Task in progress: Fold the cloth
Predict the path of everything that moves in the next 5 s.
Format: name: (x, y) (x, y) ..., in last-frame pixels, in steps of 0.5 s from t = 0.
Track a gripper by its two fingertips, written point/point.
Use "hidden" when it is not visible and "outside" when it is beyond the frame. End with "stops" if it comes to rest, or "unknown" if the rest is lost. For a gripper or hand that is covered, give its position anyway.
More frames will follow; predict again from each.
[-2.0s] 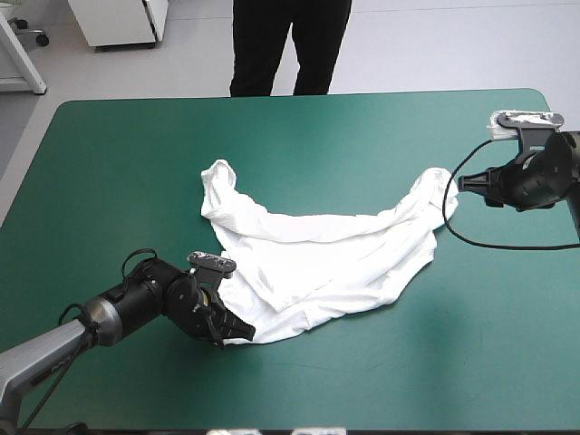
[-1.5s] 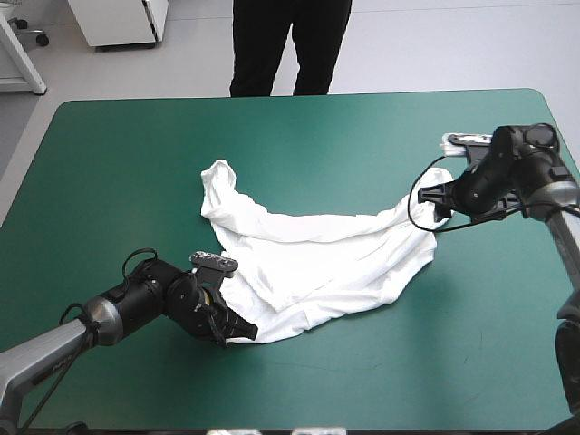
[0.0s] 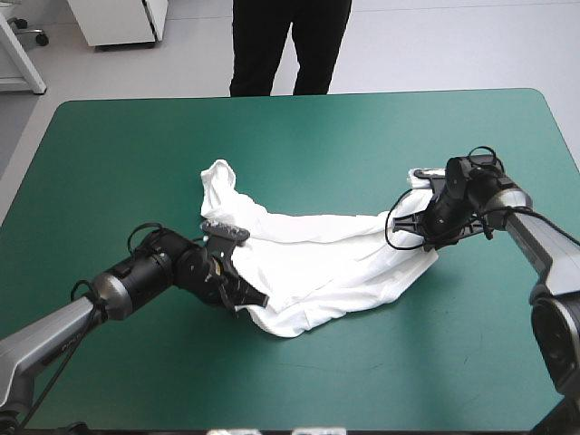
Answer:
white T-shirt: (321, 256) (333, 181) (320, 95) (342, 113) (314, 172) (316, 214) (317, 244) (317, 253) stops
left gripper: (240, 307)/(237, 304) (199, 141)/(196, 137) (142, 7)/(138, 3) outside (52, 4)/(47, 1) (136, 71)/(131, 68) (190, 131)/(192, 121) (190, 172)/(202, 150) (169, 200)/(187, 177) (174, 260)/(195, 234) (194, 319)/(213, 290)
right gripper: (427, 250)/(430, 247) (454, 145)/(456, 141) (485, 8)/(489, 4) outside outside outside (401, 126)/(403, 114) (402, 157)/(402, 132) (433, 179)/(432, 149) (454, 205)/(452, 172) (461, 222)/(459, 187)

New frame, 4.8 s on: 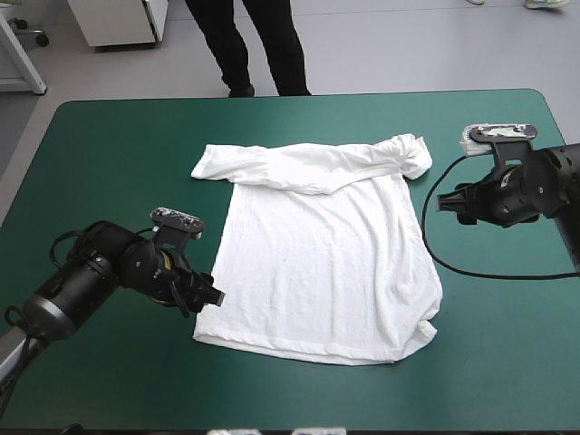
white T-shirt: (317, 253) (317, 253) (317, 253) (317, 253) (317, 253) (317, 253) (319, 236) (319, 197) (319, 141) (328, 128) (316, 85)
left gripper: (188, 308)/(210, 280) (201, 330)/(215, 302) (206, 332)/(213, 314) (208, 330)/(208, 325) (208, 330)/(208, 325) (208, 330)/(208, 325) (214, 285)/(213, 281) (206, 190)/(204, 185) (163, 72)/(159, 67) outside outside
right gripper: (461, 222)/(459, 188) (462, 221)/(460, 187) (463, 226)/(461, 192) (456, 248)/(455, 217) (439, 280)/(439, 259) (422, 312)/(423, 302) (418, 282)/(419, 277) (429, 192)/(431, 187) (454, 79)/(457, 73) outside outside

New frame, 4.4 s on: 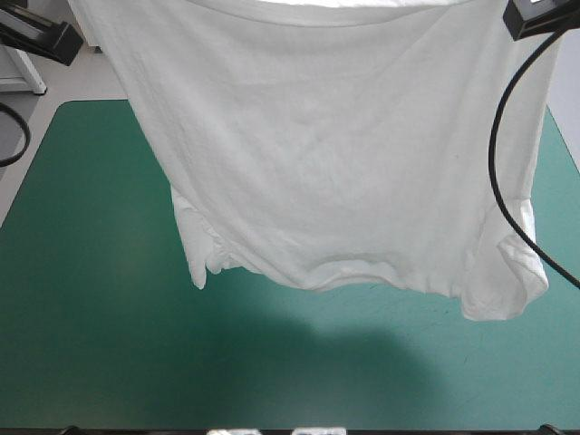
white T-shirt: (331, 140) (319, 97) (309, 60) (307, 83) (309, 152) (307, 205) (301, 251) (301, 259) (302, 266) stops
left gripper: outside outside outside outside (201, 175)/(198, 171) (191, 277)/(190, 272) (175, 358)/(175, 353) (164, 358)/(174, 338) (156, 355)/(174, 322) (177, 311)/(184, 285) (198, 268)/(194, 248)
right gripper: outside outside outside outside (418, 173)/(420, 168) (418, 270)/(419, 265) (417, 339)/(418, 333) (420, 327)/(418, 307) (422, 314)/(419, 281) (425, 291)/(422, 257) (427, 267)/(424, 233)

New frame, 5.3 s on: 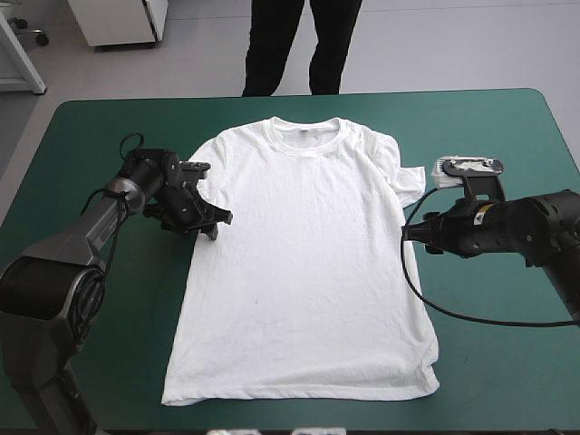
white T-shirt: (302, 266) (302, 266) (302, 266) (302, 265) (305, 259) (308, 253) (311, 231) (311, 181) (306, 125) (317, 101) (316, 180)
left gripper: (212, 238)/(201, 223) (211, 238)/(203, 226) (211, 237)/(205, 230) (210, 236)/(208, 233) (213, 223)/(210, 220) (215, 211)/(212, 208) (205, 171)/(202, 168) (188, 102)/(185, 97) (188, 44)/(186, 41) (197, 58)/(195, 54) (192, 199)/(190, 195)
right gripper: (429, 251)/(426, 217) (417, 240)/(417, 215) (406, 230)/(408, 213) (394, 219)/(400, 211) (398, 207)/(402, 201) (401, 195)/(405, 190) (412, 161)/(414, 157) (424, 104)/(426, 100) (422, 60)/(425, 55) (436, 72)/(438, 68) (425, 194)/(426, 189)

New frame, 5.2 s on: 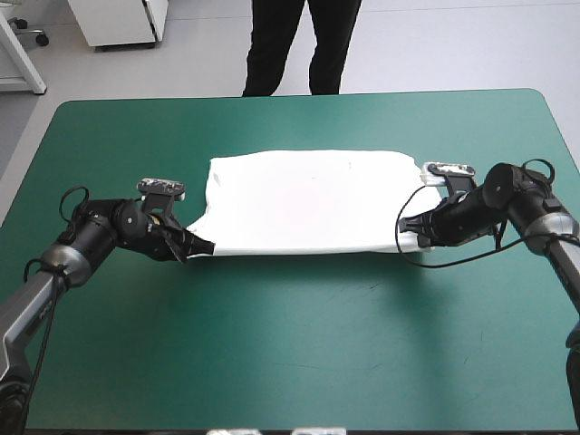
white T-shirt: (313, 203) (312, 223) (311, 242) (311, 250) stops
left gripper: (188, 244)/(187, 239) (183, 256)/(187, 241) (178, 268)/(188, 242) (177, 274)/(183, 249) (179, 277)/(173, 260) (178, 280)/(171, 272) (182, 279)/(179, 275) (188, 257)/(186, 253) (217, 250)/(214, 247) (242, 260)/(228, 251) (210, 249)/(195, 238)
right gripper: (421, 240)/(422, 236) (426, 243)/(424, 227) (430, 245)/(425, 219) (435, 242)/(430, 210) (441, 234)/(436, 201) (444, 229)/(439, 195) (446, 228)/(441, 194) (447, 229)/(442, 195) (447, 229)/(442, 196) (447, 229)/(442, 196) (446, 225)/(453, 203)

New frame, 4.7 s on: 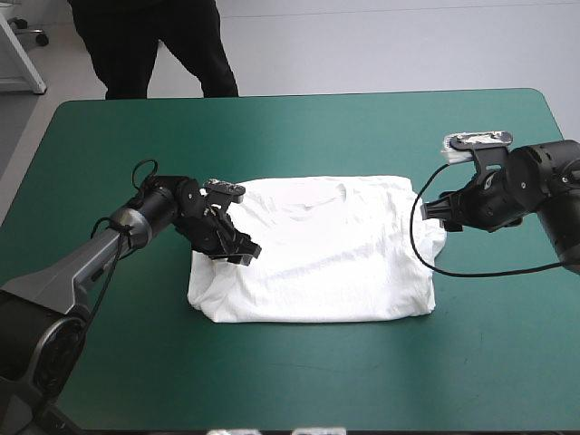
left gripper: (247, 264)/(227, 251) (188, 240)/(177, 230) (178, 241)/(168, 231) (177, 241)/(168, 231) (174, 241)/(167, 232) (172, 241)/(167, 232) (172, 241)/(167, 232) (174, 251)/(167, 241) (181, 273)/(173, 261) (196, 304)/(189, 288) (198, 310)/(195, 303)
right gripper: (447, 229)/(442, 196) (446, 222)/(460, 207) (437, 229)/(464, 226) (437, 236)/(455, 238) (439, 238)/(445, 237) (400, 230)/(403, 227) (367, 242)/(371, 239) (370, 244)/(387, 237) (399, 238)/(414, 225) (409, 244)/(423, 230) (416, 249)/(429, 235)

